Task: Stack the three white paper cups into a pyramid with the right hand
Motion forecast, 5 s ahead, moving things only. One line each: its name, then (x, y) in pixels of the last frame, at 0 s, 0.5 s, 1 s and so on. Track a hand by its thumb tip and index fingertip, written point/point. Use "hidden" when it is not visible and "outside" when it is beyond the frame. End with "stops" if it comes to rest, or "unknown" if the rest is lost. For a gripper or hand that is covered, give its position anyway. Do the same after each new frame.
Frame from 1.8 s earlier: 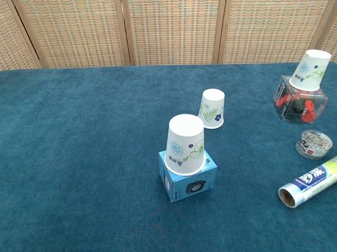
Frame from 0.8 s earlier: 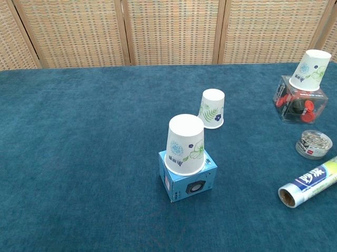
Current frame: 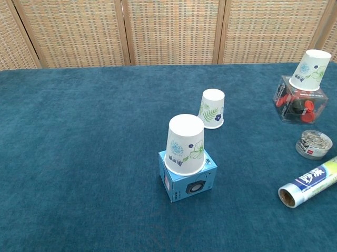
white floral paper cup: (185, 145) (185, 145) (185, 145) (185, 145) (185, 145) (185, 145) (185, 145) (189, 148) (196, 141) (228, 100) (250, 89)
right robot hand: outside (334, 141)/(292, 86) (306, 141)/(267, 89) (270, 146)/(233, 98) (239, 152)/(204, 105) (210, 153)/(178, 109) (199, 159)/(172, 122) (200, 155)/(180, 122) (205, 147)/(188, 115) (238, 106)/(224, 75) (258, 95)/(248, 66)

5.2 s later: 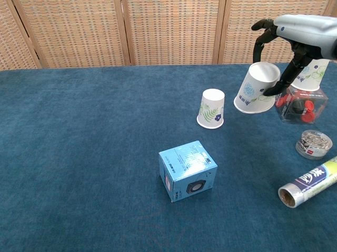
white floral paper cup: (257, 88) (258, 92) (250, 99) (246, 100) (244, 104) (242, 106) stops
right robot hand: (264, 94)/(256, 66) (263, 96)/(258, 72) (254, 102)/(250, 80) (249, 103)/(246, 82) (247, 107)/(244, 86) (248, 109)/(241, 83) (267, 97)/(255, 65) (289, 69)/(277, 35) (306, 62)/(296, 31) (314, 69)/(305, 41) (315, 75)/(309, 51)

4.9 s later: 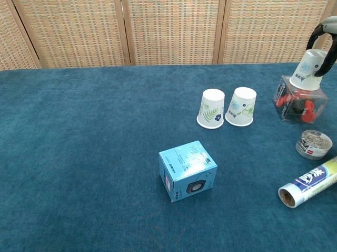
white floral paper cup: (310, 70) (310, 69) (310, 71) (309, 65) (294, 60) (253, 69) (229, 78) (233, 75) (233, 78) stops
right robot hand: (315, 75)/(308, 51) (315, 76)/(311, 51) (317, 77)/(313, 53) (316, 72)/(312, 47) (302, 67)/(297, 40) (262, 76)/(254, 47) (236, 85)/(229, 58) (241, 81)/(234, 55) (242, 85)/(234, 58) (246, 88)/(235, 57) (276, 76)/(263, 40)

